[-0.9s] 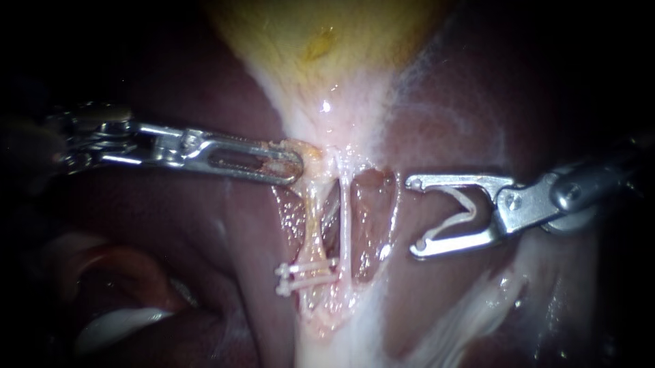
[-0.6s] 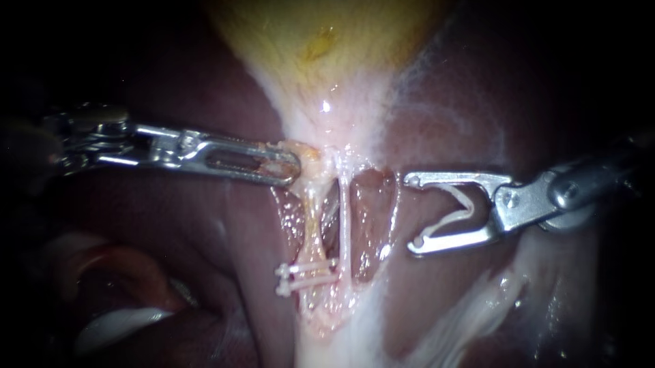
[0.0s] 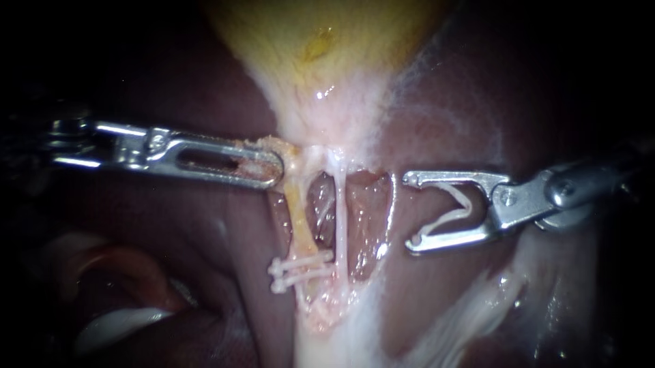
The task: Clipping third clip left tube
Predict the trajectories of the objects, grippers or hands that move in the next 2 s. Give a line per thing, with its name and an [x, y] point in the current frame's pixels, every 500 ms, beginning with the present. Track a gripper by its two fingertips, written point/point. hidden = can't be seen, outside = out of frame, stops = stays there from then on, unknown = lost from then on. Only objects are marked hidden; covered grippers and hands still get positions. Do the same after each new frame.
white surgical clip: [446, 208] [398, 217] [349, 225] [308, 235] [294, 229]
right gripper: [404, 177]/[407, 244] [361, 189]/[360, 252] [319, 200]/[312, 258] [277, 212]/[272, 264] [260, 210]/[257, 255]

